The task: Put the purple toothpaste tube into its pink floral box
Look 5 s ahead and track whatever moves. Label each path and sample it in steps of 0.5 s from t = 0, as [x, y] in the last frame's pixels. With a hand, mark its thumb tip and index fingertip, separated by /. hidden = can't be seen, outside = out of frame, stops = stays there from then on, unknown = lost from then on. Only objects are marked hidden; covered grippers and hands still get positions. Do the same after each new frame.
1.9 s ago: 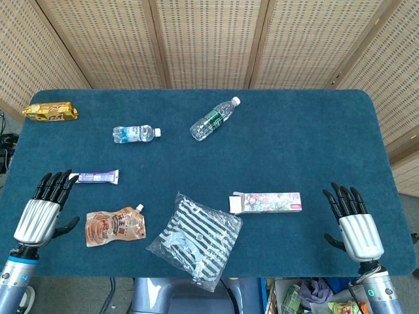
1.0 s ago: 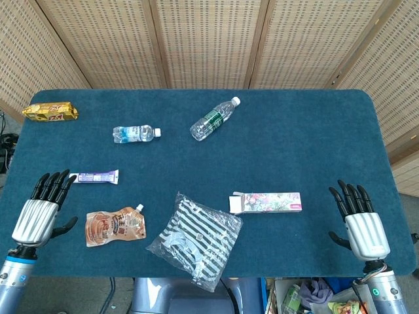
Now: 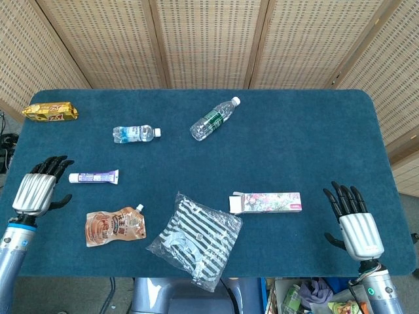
purple toothpaste tube: [94, 177] [94, 177] [94, 177] [94, 177] [95, 177] [102, 174] [102, 164] [100, 158] [100, 158] stops
left robot hand: [71, 195]/[73, 162] [71, 185]/[74, 161] [70, 183]/[73, 163] [78, 186]/[81, 167] [84, 186]/[86, 170] [93, 183]/[93, 169] [94, 173]/[94, 160] [93, 166]/[92, 152] [92, 166]/[91, 152] [93, 168]/[92, 154] [92, 169]/[92, 156]
right robot hand: [325, 234]/[323, 189] [325, 233]/[324, 189] [326, 233]/[325, 188] [326, 232]/[326, 188] [327, 231]/[327, 187] [327, 231]/[328, 187] [326, 231]/[327, 186] [315, 225]/[312, 183] [293, 220]/[283, 181] [268, 220]/[259, 184] [271, 218]/[265, 188]

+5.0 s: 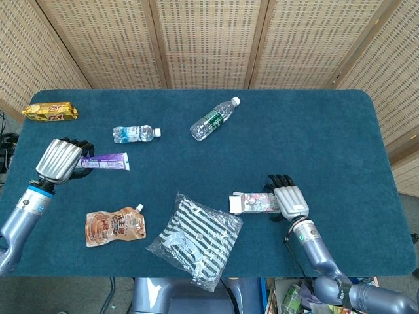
purple toothpaste tube: [101, 162] [106, 163] [126, 170] [142, 176] [156, 184] [162, 186] [169, 190] [173, 192] [178, 192] [188, 193] [199, 194]
pink floral box: [266, 203] [264, 201] [250, 198] [239, 199] [232, 199] [224, 198] stops
left robot hand: [92, 169]/[92, 156] [97, 170]/[97, 157] [117, 176]/[118, 163] [129, 180]/[133, 167] [137, 186]/[145, 173] [142, 188]/[151, 174] [148, 191]/[158, 178] [151, 193]/[160, 180] [158, 194]/[167, 181] [167, 195]/[177, 180] [179, 198]/[193, 174]
right robot hand: [271, 218]/[265, 188] [270, 214]/[270, 189] [258, 210]/[259, 186] [249, 212]/[248, 187] [242, 212]/[241, 187] [234, 211]/[233, 186] stops

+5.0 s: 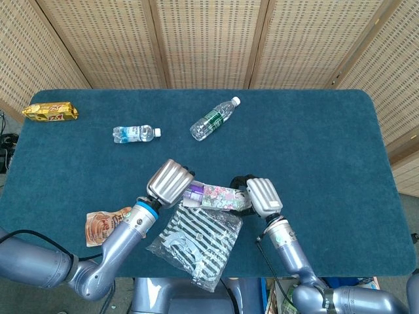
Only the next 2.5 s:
pink floral box: [223, 198] [224, 195] [228, 188] [238, 177] [270, 177] [297, 198]
left robot hand: [179, 198]/[193, 174] [189, 199]/[205, 174] [193, 192]/[212, 164] [191, 180]/[216, 148] [159, 178]/[187, 139] [131, 188]/[146, 154]
right robot hand: [231, 211]/[230, 186] [229, 209]/[231, 184] [232, 202]/[236, 177] [241, 193]/[250, 168] [274, 194]/[282, 171] [304, 214]/[310, 193]

